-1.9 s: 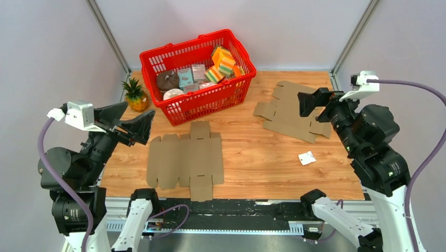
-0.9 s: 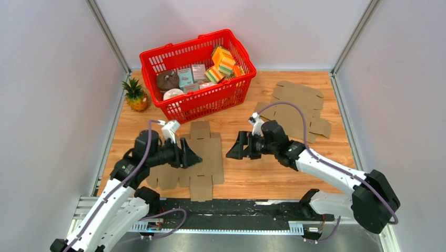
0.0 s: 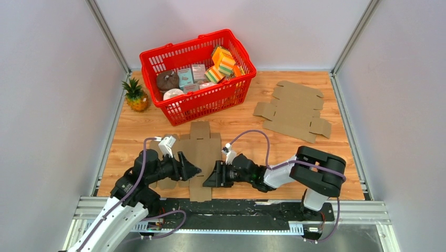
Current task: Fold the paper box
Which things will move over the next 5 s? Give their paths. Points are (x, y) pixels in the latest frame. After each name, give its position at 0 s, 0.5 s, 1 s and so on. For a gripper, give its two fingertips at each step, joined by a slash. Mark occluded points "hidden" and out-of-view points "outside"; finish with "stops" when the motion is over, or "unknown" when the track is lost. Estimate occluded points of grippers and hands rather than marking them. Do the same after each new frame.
brown cardboard box blank: (187, 161) (185, 161) (200, 148) (228, 141) (234, 141) (234, 142) (232, 142) (227, 141) (219, 145) (212, 149) (220, 148)
robot's left gripper: (191, 168)/(201, 169) (192, 170)/(201, 172) (211, 163)/(221, 179) (222, 161)/(228, 177) (235, 164)/(241, 180) (237, 163)/(239, 168) (233, 160)/(233, 160) (218, 152)/(218, 152) (195, 149)/(195, 149) (186, 150)/(186, 150) (181, 148)/(185, 152)
robot's right gripper: (203, 184)/(210, 184) (203, 184)/(205, 185) (217, 172)/(217, 172) (239, 163)/(239, 163) (242, 162)/(242, 162) (241, 162)/(241, 162) (239, 154)/(244, 169) (264, 143)/(283, 137) (243, 144)/(255, 121) (222, 145)/(221, 125) (221, 140)/(221, 140)

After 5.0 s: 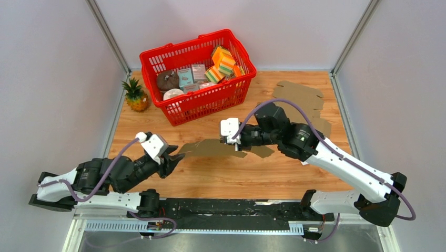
brown cardboard box blank: (220, 148) (226, 171) (226, 169) (226, 167) (226, 167) (224, 168) (222, 167) (222, 165) stops
robot's left gripper: (180, 146)/(186, 153) (154, 128)/(165, 139) (180, 135)/(192, 140) (210, 127)/(222, 131) (218, 124)/(228, 129) (212, 122)/(223, 127) (221, 131)/(226, 133) (229, 132)/(235, 134) (203, 144)/(212, 146) (198, 144)/(209, 148) (207, 148)/(212, 150)
robot's right gripper: (221, 140)/(221, 140) (234, 141)/(234, 141) (242, 133)/(242, 133) (235, 136)/(235, 136) stops

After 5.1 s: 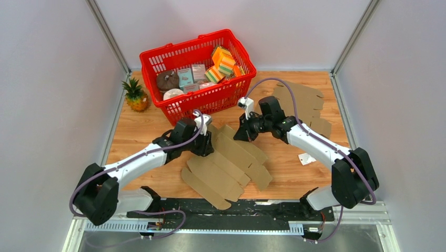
brown cardboard box blank: (225, 165) (226, 164) (226, 168) (226, 168) (231, 163) (236, 157) (238, 158) (240, 155) (243, 149) (245, 143) (245, 141)
robot's left gripper: (209, 148)/(213, 150) (215, 147)/(222, 149) (208, 125)/(218, 129) (216, 129)/(220, 132) (219, 130)/(219, 130) (217, 129)/(217, 129) (217, 132)/(217, 132) (218, 131)/(218, 131) (209, 132)/(218, 135) (189, 143)/(197, 143) (203, 145)/(207, 146)
robot's right gripper: (234, 138)/(234, 138) (235, 137)/(235, 137) (234, 139)/(234, 139) (233, 139)/(233, 139) (238, 131)/(244, 127) (237, 120)/(254, 128) (234, 123)/(238, 134) (237, 126)/(238, 131) (239, 129)/(239, 129) (239, 124)/(239, 124) (235, 121)/(235, 121)

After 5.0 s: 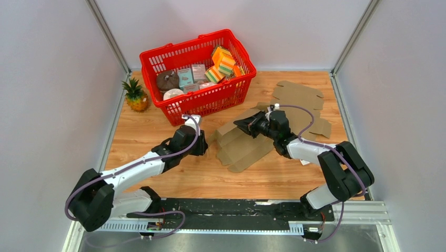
brown cardboard box blank: (245, 141) (247, 140) (249, 143) (251, 144) (255, 147) (253, 150) (250, 152) (247, 153) stops
robot's left gripper: (202, 145)/(207, 145) (214, 144)/(220, 146) (216, 143)/(222, 145) (220, 144)/(226, 146) (225, 140)/(230, 142) (223, 137)/(227, 137) (223, 135)/(223, 135) (222, 137)/(222, 137) stops
robot's right gripper: (235, 121)/(235, 121) (235, 122)/(235, 122) (235, 124)/(235, 124) (237, 126)/(237, 127) (239, 126)/(239, 127) (240, 128)/(240, 128) (240, 129)/(240, 129) (240, 132)/(240, 132) (243, 135)/(259, 139) (261, 128)/(272, 129) (255, 127)/(261, 129)

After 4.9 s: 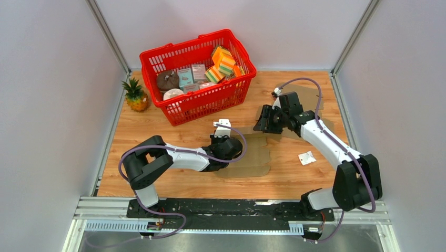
robot's right gripper: (255, 128)/(263, 130) (253, 127)/(258, 130) (255, 130)/(255, 130) (269, 135)/(272, 136) (270, 144)/(270, 144) (262, 138)/(262, 138) (264, 142)/(264, 142) (266, 144)/(266, 144) (257, 143)/(257, 143) (262, 143)/(266, 144) (269, 139)/(281, 140)

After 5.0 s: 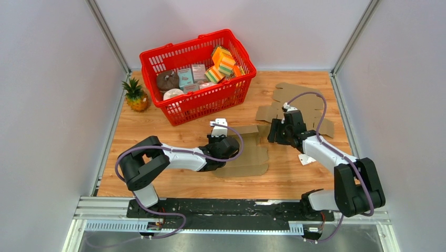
robot's right gripper: (269, 137)/(280, 139) (269, 134)/(269, 134) (264, 141)/(264, 141) (251, 147)/(260, 148) (276, 136)/(294, 140) (261, 140)/(276, 136) (251, 142)/(265, 135) (254, 137)/(260, 135) (254, 136)/(256, 136) (252, 138)/(262, 138) (256, 140)/(274, 142)

